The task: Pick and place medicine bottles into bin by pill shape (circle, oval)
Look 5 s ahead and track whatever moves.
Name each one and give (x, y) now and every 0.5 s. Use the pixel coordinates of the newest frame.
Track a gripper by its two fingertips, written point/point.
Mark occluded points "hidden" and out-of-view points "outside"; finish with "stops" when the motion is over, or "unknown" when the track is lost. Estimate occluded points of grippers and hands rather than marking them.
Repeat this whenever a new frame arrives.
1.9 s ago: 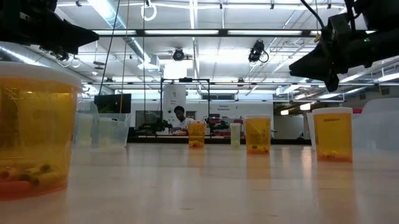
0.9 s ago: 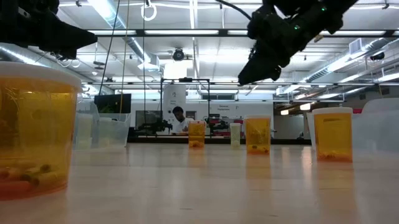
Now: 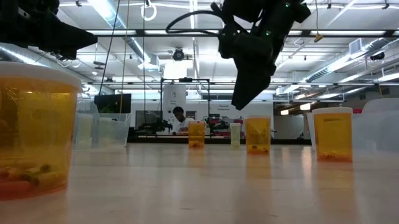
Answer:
amber pill bottle with white cap: (257, 135) (258, 135) (259, 135) (260, 135) (271, 134) (284, 117) (300, 100) (325, 103) (350, 106) (354, 113) (353, 120)
robot's right gripper: (235, 105)/(239, 109) (237, 108)/(241, 112) (246, 119)/(249, 120) (251, 123)/(252, 123) (260, 123)/(261, 124) (272, 104)/(274, 106) (290, 85)/(292, 89) (311, 78)/(314, 79) (339, 94)/(342, 95) (355, 116)/(360, 115) (343, 116)/(349, 115)

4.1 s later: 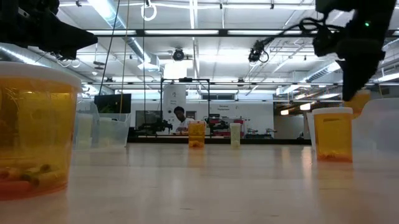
amber pill bottle with white cap: (355, 106) (354, 114) (352, 122) (351, 129) hidden hidden hidden hidden hidden hidden hidden
robot's right gripper: (346, 101)/(350, 101) (354, 116)/(359, 115) (342, 116)/(348, 115) (341, 117)/(347, 116) (347, 124)/(353, 122) (341, 119)/(350, 118) (332, 108)/(341, 109) (311, 106)/(319, 109) (277, 100)/(284, 102) (239, 98)/(244, 100) (208, 104)/(214, 104)

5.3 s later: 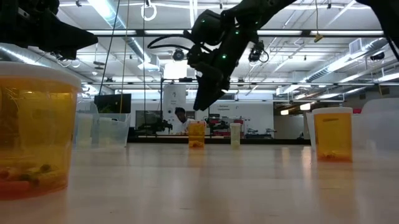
amber pill bottle with large pills: (196, 134) (196, 134) (198, 134) (201, 133) (208, 122) (229, 97) (268, 87) (312, 93) (352, 114) (379, 129) (387, 134)
robot's right gripper: (195, 108)/(201, 109) (187, 114)/(193, 114) (189, 121)/(194, 121) (194, 125)/(198, 124) (201, 112)/(204, 112) (219, 87)/(223, 90) (262, 75)/(266, 82) (305, 77)/(310, 85) (350, 92)/(356, 96) (375, 115)/(383, 115) (385, 113)/(391, 114)

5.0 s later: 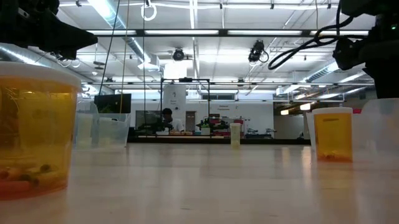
amber pill bottle with white cap: (333, 134) (333, 134) (333, 134) (333, 134) (333, 134) (334, 134) (336, 134) (339, 134) (341, 130) (325, 91) (341, 88)
robot's right gripper: (385, 113)/(391, 114) (387, 113)/(393, 114) (391, 120)/(398, 120) (389, 120)/(398, 120) (341, 89)/(349, 96) (306, 86)/(312, 93) (305, 107)/(306, 112) (328, 126)/(328, 127) (338, 123)/(337, 123) (323, 84)/(326, 87) (339, 83)/(342, 85)

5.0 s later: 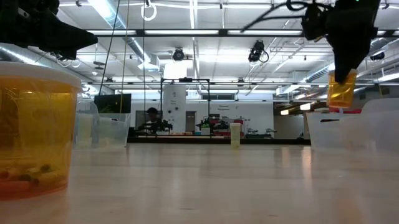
amber pill bottle with white cap: (341, 88) (334, 118) (331, 132) stops
robot's right gripper: (339, 83)/(342, 85) (329, 111)/(335, 111) (325, 129)/(331, 128) (317, 121)/(326, 120) (296, 92)/(304, 94) (269, 84)/(275, 88) (234, 78)/(239, 83) (200, 75)/(202, 84) (213, 87)/(215, 90) (217, 105)/(225, 104) (246, 125)/(250, 122)

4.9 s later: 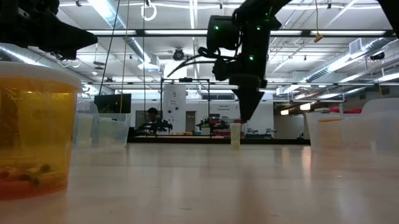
slim pale pill bottle: (235, 135) (235, 135) (235, 135) (235, 135) (235, 135) (232, 135) (227, 135) stops
robot's left gripper: (96, 40)/(93, 37) (96, 40)/(93, 37) (96, 38)/(93, 35) (106, 32)/(106, 29) (121, 58)/(122, 58) (129, 65)/(130, 65) (130, 64)/(130, 64) (134, 65)/(134, 65) (156, 80)/(156, 80) (188, 93)/(189, 92) (218, 105)/(219, 104)
robot's right gripper: (244, 121)/(248, 119) (239, 130)/(241, 127) (233, 114)/(234, 113) (248, 109)/(252, 109) (249, 127)/(254, 124) (243, 135)/(248, 131) (232, 134)/(238, 131) (239, 136)/(244, 133) (244, 110)/(249, 109) (252, 104)/(256, 104) (265, 95)/(270, 96)

